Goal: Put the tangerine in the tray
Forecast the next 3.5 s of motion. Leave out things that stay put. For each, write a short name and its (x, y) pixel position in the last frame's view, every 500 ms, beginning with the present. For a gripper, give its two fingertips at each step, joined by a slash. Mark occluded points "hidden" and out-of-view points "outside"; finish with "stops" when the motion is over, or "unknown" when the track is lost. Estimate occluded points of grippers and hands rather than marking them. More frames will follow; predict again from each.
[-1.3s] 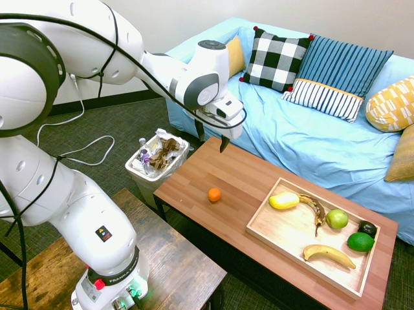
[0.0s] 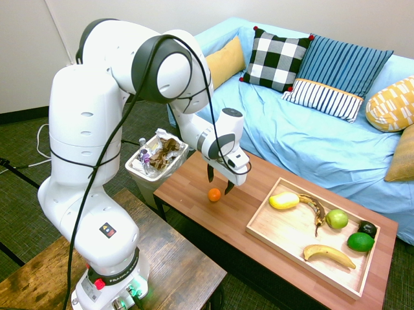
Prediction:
orange tangerine: (214, 194) (214, 194) (213, 194) (213, 193) (224, 186) (270, 189) (298, 213) (295, 222)
gripper: (226, 191)/(212, 179) (224, 198)/(210, 187) (222, 199)/(210, 188) (219, 197)/(211, 189) (229, 184)/(223, 178) (278, 193)/(273, 185) (301, 217)/(297, 209) (299, 227)/(295, 219)

